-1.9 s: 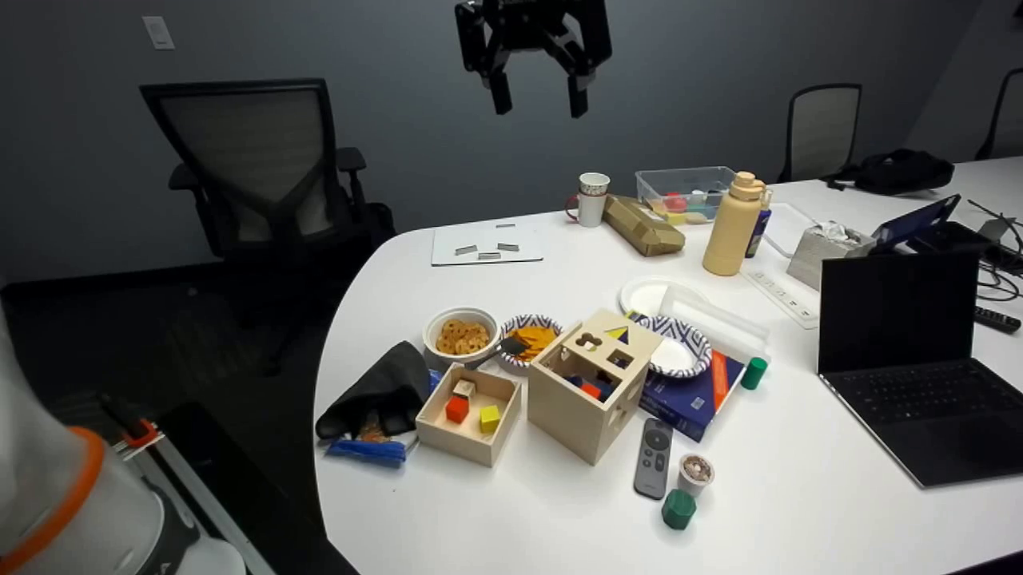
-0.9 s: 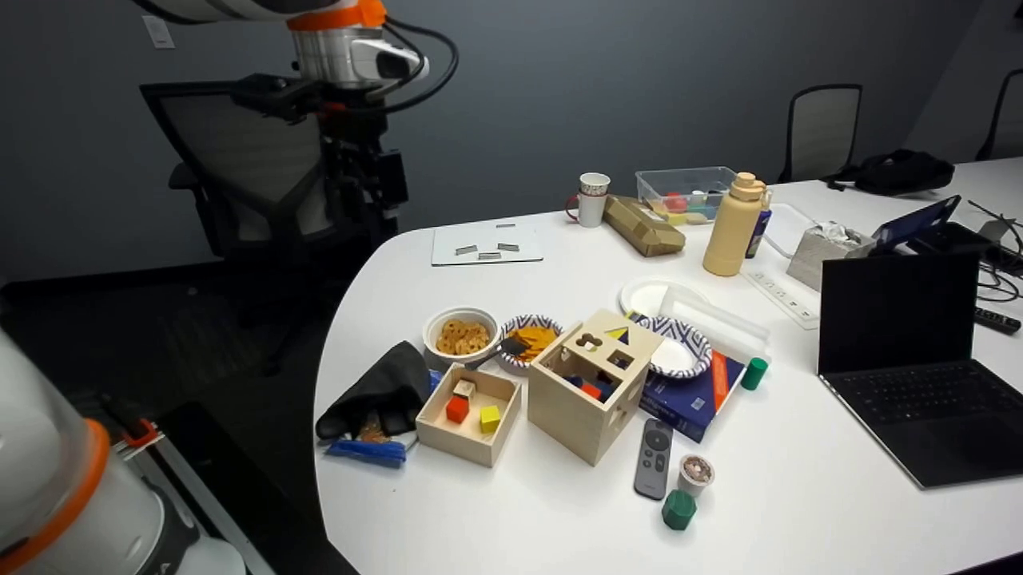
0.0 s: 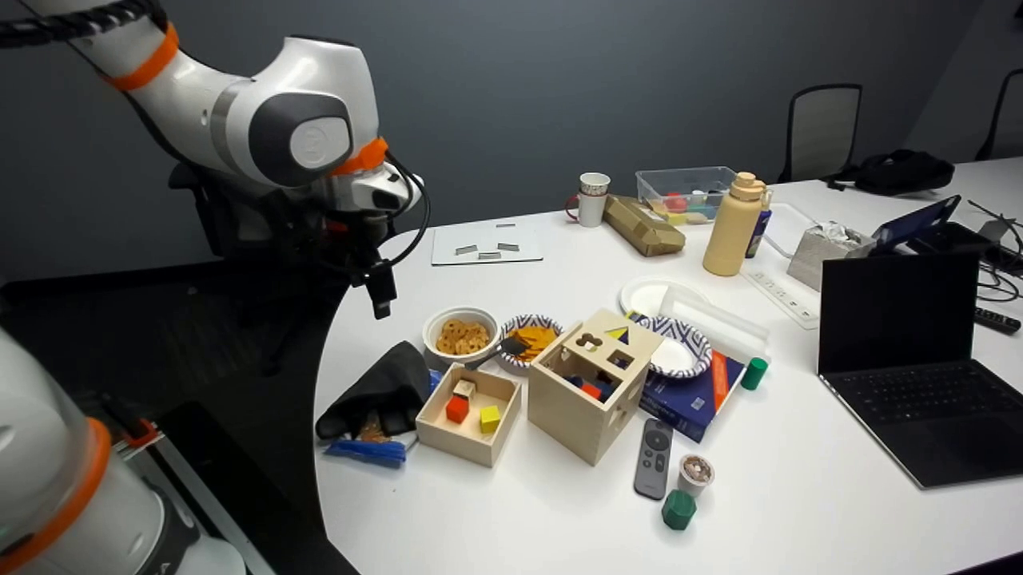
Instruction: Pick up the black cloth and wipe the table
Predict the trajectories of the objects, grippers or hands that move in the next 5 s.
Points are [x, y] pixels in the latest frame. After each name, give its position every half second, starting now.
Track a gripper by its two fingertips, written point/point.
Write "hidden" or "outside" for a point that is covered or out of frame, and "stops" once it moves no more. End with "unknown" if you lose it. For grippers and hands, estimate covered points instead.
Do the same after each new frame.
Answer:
black cloth: [377, 393] [377, 393] [377, 393] [378, 394] [378, 395] [380, 395] [387, 379] [407, 344] [440, 341] [465, 392] [476, 415]
gripper: [383, 315]/[360, 286] [383, 359]/[359, 328] [386, 378]/[358, 347] [396, 384]/[364, 355] [402, 388]/[368, 363] [401, 384]/[385, 375] [392, 367]/[388, 365] [398, 320]/[394, 318] [459, 311]/[456, 309] [481, 387]/[478, 384] [480, 396]/[477, 393]

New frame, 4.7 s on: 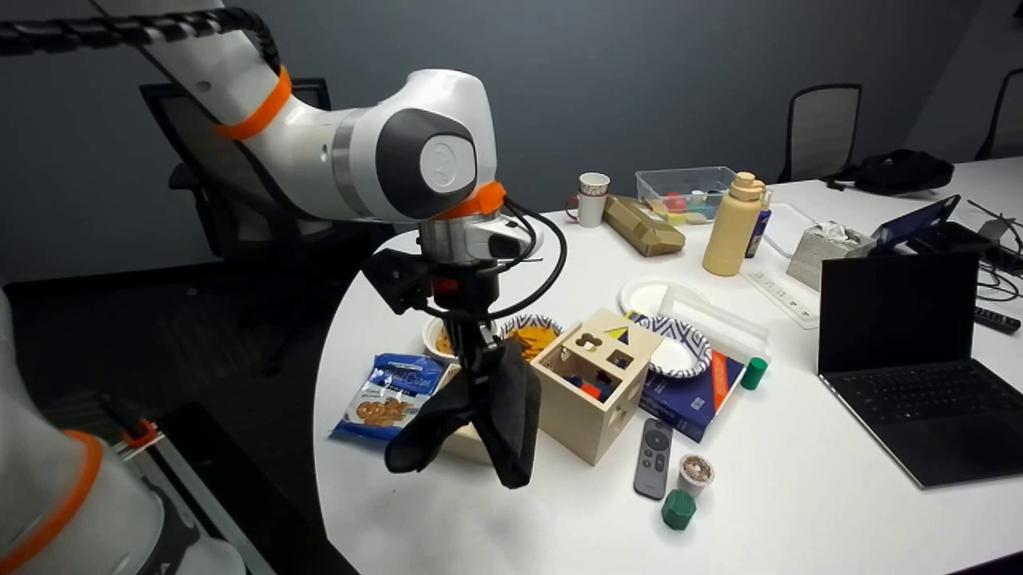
black cloth: [476, 415] [482, 426] [499, 466] [503, 505] [483, 511] [442, 517] [454, 539] [484, 535] [518, 523] [512, 512] [449, 523]
gripper: [480, 396]/[477, 393] [482, 410]/[479, 407] [505, 441]/[502, 437] [510, 495]/[508, 490] [488, 492]/[487, 487] [452, 501]/[451, 495] [460, 544]/[459, 537] [510, 556]/[509, 549] [544, 525]/[542, 519] [521, 503]/[520, 498] [457, 514]/[456, 508]

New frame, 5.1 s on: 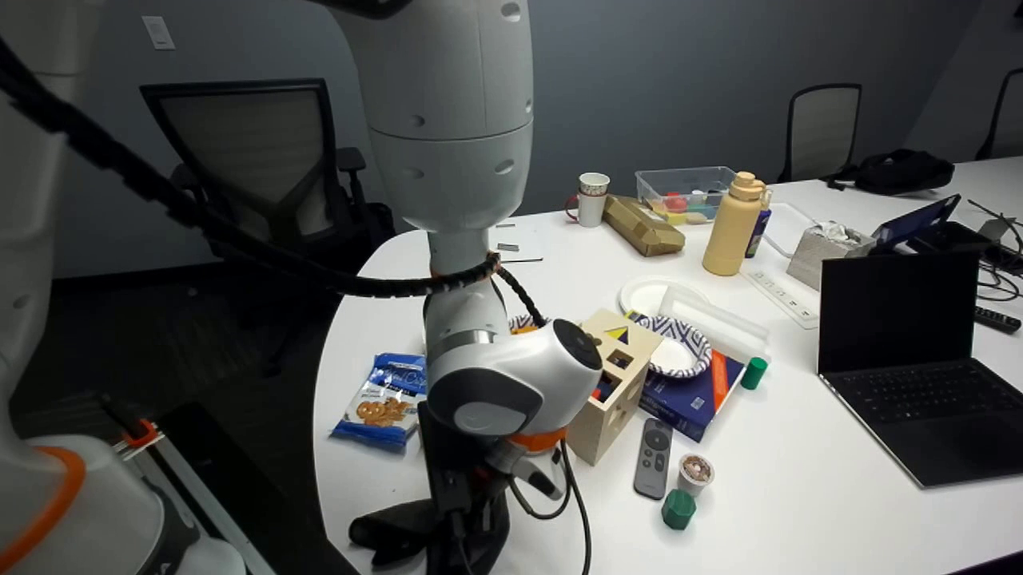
black cloth: [440, 525] [440, 561] [478, 549] [518, 533] [558, 517] [520, 533] [483, 549] [451, 563] [506, 549] [535, 525] [487, 515]
gripper: [449, 519]/[448, 513] [448, 563]/[447, 556] [514, 565]/[513, 558] [570, 539]/[569, 533] [563, 511]/[561, 505] [506, 489]/[505, 484] [443, 524]/[441, 518] outside/[451, 573] [519, 566]/[518, 559] [545, 523]/[544, 517] [499, 502]/[499, 496]

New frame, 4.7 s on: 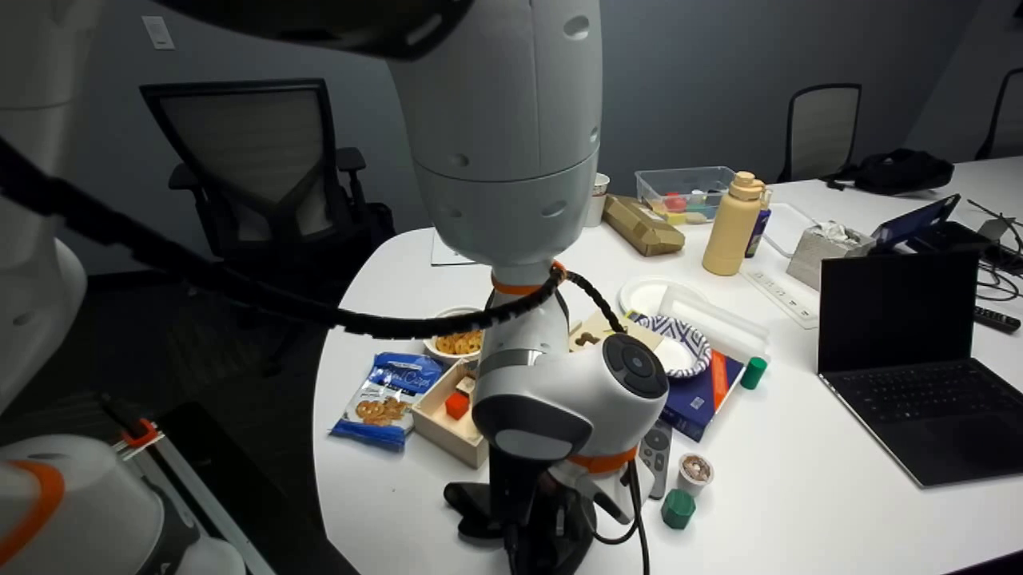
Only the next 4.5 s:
black cloth: [531, 514] [468, 518] [435, 546] [456, 476] [436, 410] [373, 378] [357, 387] [371, 390] [387, 380] [388, 379]
gripper: [536, 513]/[535, 506] [474, 509]/[474, 502] [448, 549]/[448, 542] [492, 481]/[490, 475] [441, 391]/[437, 387] [369, 349]/[364, 346] [347, 368]/[341, 366] [367, 369]/[362, 367] [397, 359]/[379, 353] [421, 360]/[378, 345]

